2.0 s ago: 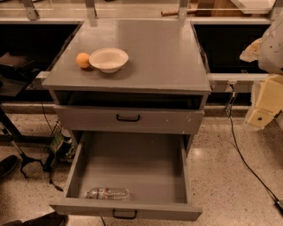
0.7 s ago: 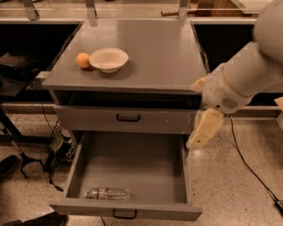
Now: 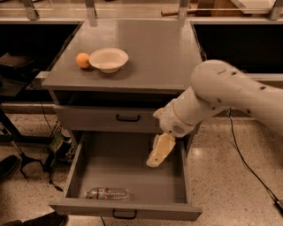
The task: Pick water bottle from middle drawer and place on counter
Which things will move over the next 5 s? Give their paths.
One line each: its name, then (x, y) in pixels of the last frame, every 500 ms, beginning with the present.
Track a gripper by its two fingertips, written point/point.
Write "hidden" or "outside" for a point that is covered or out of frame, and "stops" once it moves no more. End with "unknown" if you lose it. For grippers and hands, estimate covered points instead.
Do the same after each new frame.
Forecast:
robot gripper with yellow fingers: (150, 164)/(155, 115) (134, 172)/(142, 126) (130, 175)/(138, 130) (130, 176)/(138, 132) (129, 174)/(137, 134) (126, 175)/(134, 138) (124, 178)/(131, 144) (122, 183)/(129, 151) (119, 191)/(127, 157) (117, 196)/(126, 161) (117, 196)/(126, 167)

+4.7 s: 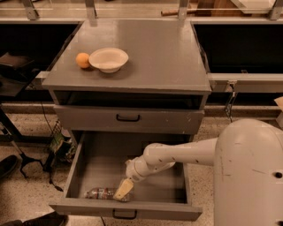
clear plastic water bottle: (107, 194) (107, 194) (108, 194) (109, 193) (109, 192) (109, 192) (108, 191) (108, 190) (109, 188) (112, 180) (119, 173)
robot gripper with yellow fingers: (116, 198)/(126, 162) (117, 195)/(125, 169) (117, 195)/(126, 169) (117, 197)/(128, 168) (117, 198)/(129, 169) (117, 200)/(128, 173) (117, 198)/(126, 177) (118, 195)/(124, 179) (119, 193)/(125, 178) (122, 186)/(129, 171) (131, 179)/(137, 163)

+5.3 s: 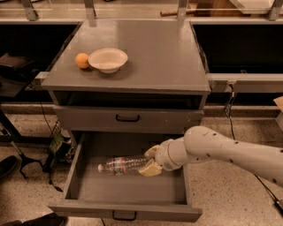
clear plastic water bottle: (126, 165) (137, 148) (149, 126) (160, 106) (166, 86) (167, 67) (162, 56) (156, 54) (151, 54) (151, 57) (151, 60)
robot gripper with yellow fingers: (140, 172)/(145, 154) (151, 154)/(157, 137) (162, 133)/(168, 116) (174, 114)/(182, 97) (181, 95)/(190, 79) (181, 78)/(192, 64) (173, 68)/(183, 58) (166, 64)/(176, 56) (160, 63)/(168, 55) (158, 64)/(166, 56) (157, 66)/(165, 58)

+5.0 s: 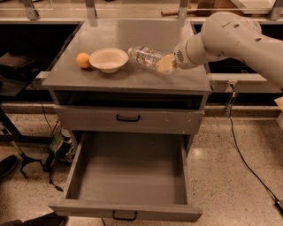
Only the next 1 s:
clear plastic water bottle: (151, 60) (152, 62) (156, 65)
robot gripper with yellow fingers: (157, 66)/(165, 58) (154, 68)/(165, 57) (146, 72)/(168, 53)

